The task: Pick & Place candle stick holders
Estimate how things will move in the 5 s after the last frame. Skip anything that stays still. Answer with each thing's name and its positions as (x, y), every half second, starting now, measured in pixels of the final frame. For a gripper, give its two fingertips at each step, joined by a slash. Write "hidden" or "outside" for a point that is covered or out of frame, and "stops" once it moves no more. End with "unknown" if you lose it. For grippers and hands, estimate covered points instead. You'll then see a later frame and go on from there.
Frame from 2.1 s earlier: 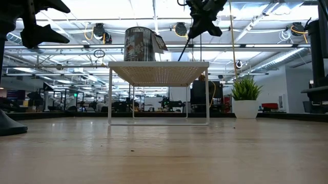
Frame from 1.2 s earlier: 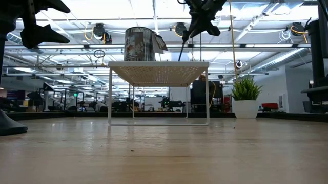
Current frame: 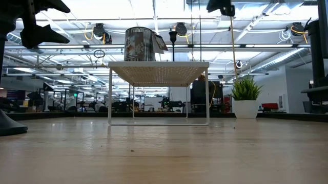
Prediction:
robot's left gripper: (70, 41)/(69, 11) (75, 29)/outside outside outside outside outside outside outside outside outside outside
robot's right gripper: (208, 10)/(209, 12) outside outside (242, 5)/(242, 5) (243, 8)/(243, 8) (243, 9)/(243, 9) stops

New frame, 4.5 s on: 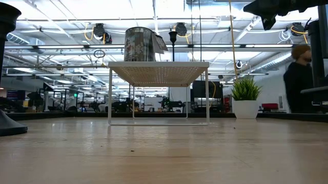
tall black candlestick holder: (3, 73) (3, 73) (3, 73) (3, 73) (3, 73) (3, 73) (3, 73) (3, 73) (2, 71) (1, 71) (18, 48)
robot's left gripper: outside outside outside outside outside outside outside (21, 102)/(23, 94) (25, 102)/(26, 97) (13, 107)/(13, 107) (26, 76)/(26, 76)

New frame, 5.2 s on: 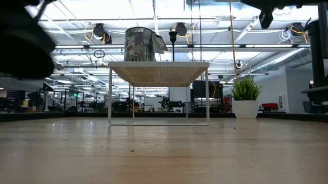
tall black candlestick holder: (30, 32) (93, 12) (130, 1) (143, 0) hidden hidden (153, 0) stops
robot's left gripper: (54, 46)/(54, 46) (121, 7)/(121, 7) outside outside outside outside outside outside outside outside outside
robot's right gripper: (240, 1)/(240, 1) outside outside outside outside outside outside outside outside outside outside

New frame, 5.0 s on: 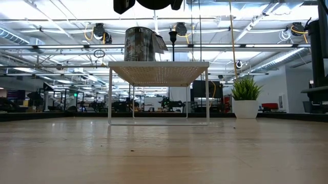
tall black candlestick holder: (154, 0) (152, 0) (147, 1) (155, 7) (184, 8) (186, 16) (179, 32) (177, 42) (177, 44) (177, 47) (176, 47)
robot's right gripper: outside outside outside outside outside outside (173, 21)/(173, 22) (172, 35)/(172, 35) (171, 37)/(172, 37) stops

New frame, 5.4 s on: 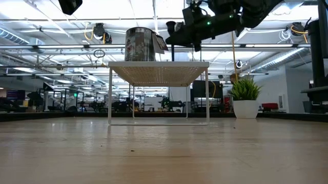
robot's left gripper: outside outside outside outside outside (79, 1)/outside (68, 26)/(56, 8) (66, 41)/(55, 24) stops
robot's right gripper: (167, 43)/(167, 43) (169, 42)/(169, 42) (169, 42)/(170, 43) (170, 42)/(172, 47) (191, 34)/(193, 42) (220, 21)/(219, 33) (271, 9)/(264, 28) (311, 9)/(304, 31) outside/(305, 14) outside outside

